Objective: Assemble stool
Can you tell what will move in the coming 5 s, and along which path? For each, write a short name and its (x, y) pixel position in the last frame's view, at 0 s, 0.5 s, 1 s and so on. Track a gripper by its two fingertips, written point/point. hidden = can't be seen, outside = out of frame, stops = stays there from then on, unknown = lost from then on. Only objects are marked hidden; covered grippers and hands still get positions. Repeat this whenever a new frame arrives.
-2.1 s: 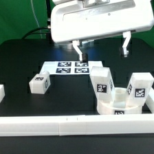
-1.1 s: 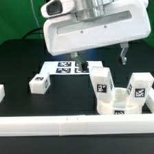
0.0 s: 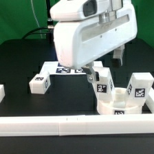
white stool leg: (103, 85) (103, 85) (103, 85) (105, 84) (111, 83) (115, 83) (114, 84) (117, 83) (120, 83) (116, 84) (116, 85)
white stool leg: (139, 90) (139, 90) (139, 90) (141, 91) (144, 94) (145, 96) (145, 96) (145, 96) (144, 96) (143, 96) (142, 96)
round white stool seat: (119, 104) (119, 104) (119, 104) (122, 105) (127, 105) (129, 106) (129, 106) (129, 106) (129, 106) (127, 106) (126, 107)
gripper: (96, 80)/(114, 68) (97, 82)/(106, 69) (100, 80)/(106, 72) (99, 79)/(106, 72) (105, 76)/(118, 71) (107, 75)/(124, 73) (106, 75)/(123, 74) (107, 73)/(121, 74) (117, 72)/(125, 75) (112, 73)/(117, 77) (111, 68)/(124, 73)

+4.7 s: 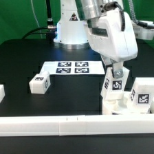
white stool leg: (115, 85) (116, 86) (116, 86) (116, 86) (116, 86) (116, 86) (113, 86) (111, 86) (111, 87) stops
white stool leg: (142, 96) (142, 96) (142, 96) (142, 96) (142, 96) (142, 96) (140, 96) (138, 95) stops
round white stool seat: (126, 107) (126, 107) (126, 107) (126, 107) (126, 107) (126, 107) (123, 107) (121, 107) stops
gripper: (112, 73)/(117, 76) (116, 61)/(133, 64) (110, 62)/(138, 60) (106, 68)/(140, 63) (106, 72)/(137, 64) (113, 77)/(132, 67) (117, 78)/(124, 68) (124, 76)/(119, 67) (125, 68)/(118, 62) (115, 77)/(116, 69) (110, 82)/(112, 73)

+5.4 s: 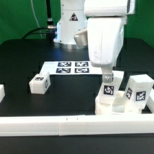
white stool leg: (110, 88) (110, 89) (113, 89) (118, 90) (117, 91) (123, 90) (133, 88) (140, 87) (141, 88) stops
white stool leg: (138, 93) (139, 93) (142, 93) (148, 93) (150, 93) (145, 84) (135, 81) (127, 80) (125, 80) stops
round white stool seat: (118, 106) (119, 106) (123, 106) (128, 106) (130, 106) (128, 104) stops
gripper: (108, 81)/(110, 76) (107, 81)/(112, 76) (104, 81)/(117, 78) (111, 80)/(128, 78) (109, 80)/(127, 79) (112, 80)/(128, 79) (127, 77)/(139, 77) (141, 76)/(145, 78) (142, 75)/(145, 79) (143, 62)/(152, 63) (136, 65)/outside

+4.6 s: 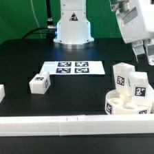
white stool leg: (140, 89) (140, 89) (140, 89) (140, 89) (140, 89) (140, 89) (140, 89) (140, 89) (140, 90) (141, 91) (143, 91)
gripper: (143, 63)/(152, 64) (136, 65)/outside (135, 65)/outside (133, 70)/outside (132, 72)/outside (142, 82)/outside (142, 86)/(147, 74) (143, 88)/(143, 77) (141, 86)/(142, 80) (139, 85)/(146, 80) (138, 84)/(152, 81)

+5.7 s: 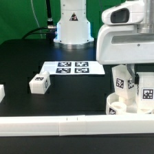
white stool leg: (147, 91) (147, 91) (148, 91) (147, 90) (146, 90) (145, 89) stops
white stool leg: (124, 83) (124, 83) (123, 83) (123, 82) (124, 80) (124, 79) stops
round white stool seat: (131, 106) (131, 106) (131, 106) (129, 105) (128, 103) (126, 102) stops
gripper: (139, 83)/outside (141, 81)/outside (146, 80)/outside (149, 80)/outside outside outside (144, 64)/(150, 70) (143, 62)/(149, 67) (101, 66)/(114, 69) (93, 67)/(111, 71) (80, 74)/(106, 76)

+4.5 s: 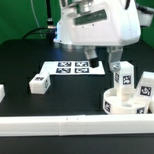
gripper: (93, 67)/(111, 71) (80, 74)/(106, 76) (71, 77)/(106, 76) (60, 82)/(94, 78) (39, 87)/(72, 83) (15, 85)/(46, 83) (18, 86)/(47, 83) (21, 85)/(47, 84) (24, 82)/(48, 83) (25, 78)/(49, 79) (25, 84)/(48, 86)

